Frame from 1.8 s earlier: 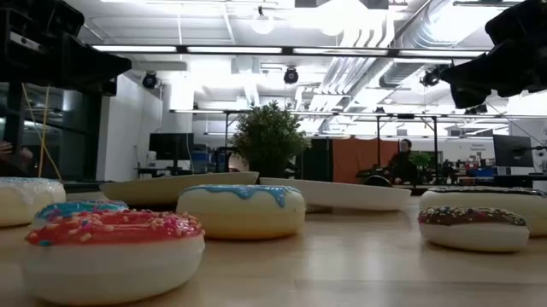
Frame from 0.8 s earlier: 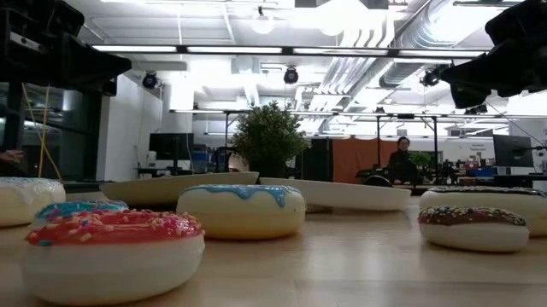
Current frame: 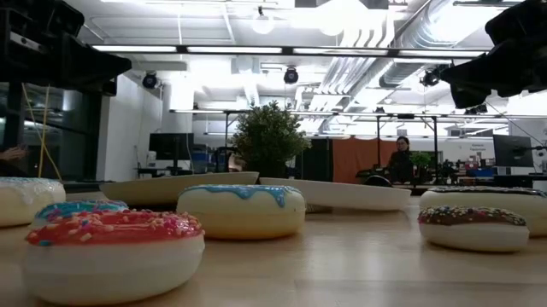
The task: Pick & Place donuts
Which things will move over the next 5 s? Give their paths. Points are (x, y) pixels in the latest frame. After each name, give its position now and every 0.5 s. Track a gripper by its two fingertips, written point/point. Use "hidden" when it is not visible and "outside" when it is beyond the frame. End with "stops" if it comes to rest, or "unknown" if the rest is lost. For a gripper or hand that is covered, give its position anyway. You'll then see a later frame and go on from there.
robot's left gripper: (127, 61)/(127, 61) (126, 60)/(126, 60) (128, 52)/(128, 52) (121, 46)/(121, 46) (114, 35)/(114, 35) (101, 54)/(90, 41) (62, 118)/(49, 93) (41, 144)/(25, 132) (46, 160)/(10, 156) (55, 177)/(5, 179) (54, 192)/outside

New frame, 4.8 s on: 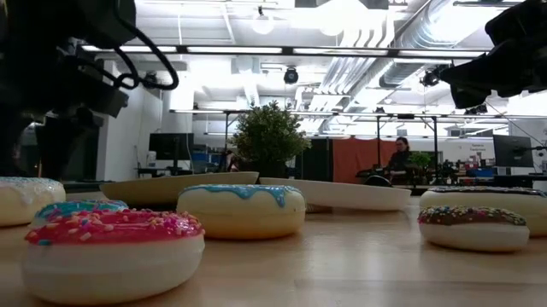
small cream donut: hidden hidden hidden hidden (29, 177) (69, 171) (120, 164) (138, 172) (135, 186) hidden hidden
robot's left gripper: (57, 183)/outside (48, 203)/outside (42, 206)/outside (35, 208)/outside (34, 195)/outside (108, 148)/(79, 147) (158, 151)/(127, 154) (158, 176)/(124, 178) (164, 188)/(120, 193) (183, 170)/(141, 178) (172, 120)/(145, 100)

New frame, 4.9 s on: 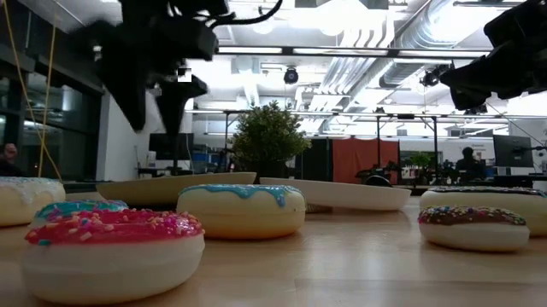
small blue sprinkled donut: (80, 224) (80, 224) (80, 224) (80, 224) (80, 224) (80, 224) (81, 224) (83, 224) (97, 223) (62, 222) (67, 220)
robot's left gripper: (177, 132)/(145, 123) (152, 92)/(110, 54) (107, 46)/outside (128, 104)/outside (165, 165)/(40, 163) (161, 198)/(31, 210) (151, 209)/(12, 225) (134, 224)/(12, 240) (118, 228)/(27, 240) (102, 216)/(10, 219) (110, 213)/(27, 216)

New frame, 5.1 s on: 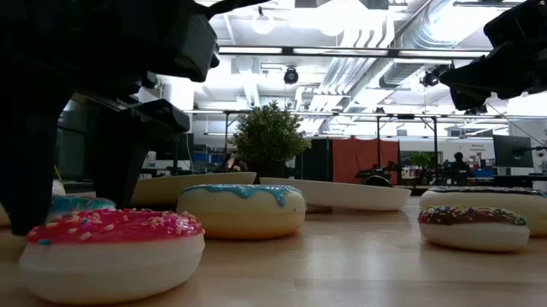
small blue sprinkled donut: (67, 220) (84, 167) (157, 124) (189, 144) (189, 161) (181, 177) hidden hidden hidden hidden hidden
robot's left gripper: (112, 212)/(30, 215) (125, 176)/(56, 167) (175, 131)/(173, 113) (198, 147)/(217, 144) (187, 166)/(212, 161) (183, 177)/(207, 173) (183, 179)/(204, 175) (178, 180)/(205, 176) (185, 138)/(205, 116) (166, 41)/outside (158, 31)/outside

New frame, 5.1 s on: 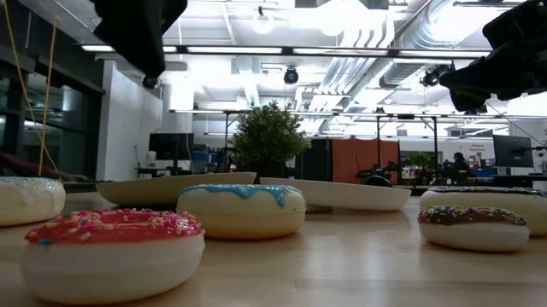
pink sprinkled donut: (114, 256) (114, 256) (114, 256) (114, 256) (114, 256) (114, 256) (114, 256) (115, 254) (138, 248) (209, 72) (221, 75)
robot's left gripper: (150, 48)/outside (151, 86)/outside (123, 134)/outside (132, 192)/outside (162, 211)/outside (195, 217)/(12, 280) (191, 226)/(48, 277) (177, 233)/(65, 273) (189, 211)/(91, 235) (228, 69)/(204, 49) (228, 76)/(229, 67)

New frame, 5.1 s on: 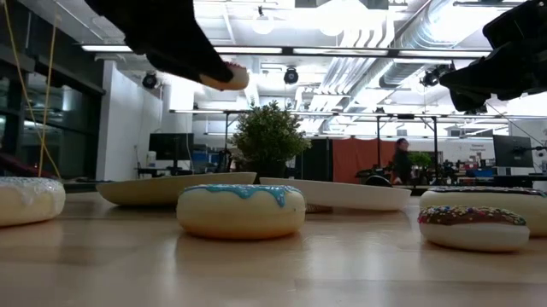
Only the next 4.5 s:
pink sprinkled donut: (223, 76) (188, 68) (178, 103) (168, 138) (157, 172) hidden hidden hidden hidden hidden
robot's left gripper: (225, 76)/(227, 67) (190, 71)/(194, 64) (166, 120)/(176, 116) (166, 149)/(176, 144) (159, 173)/(169, 170) (155, 182)/(165, 177) (153, 182)/(166, 177) (169, 166)/(178, 162) (207, 120)/(207, 114) (228, 69)/(229, 52)

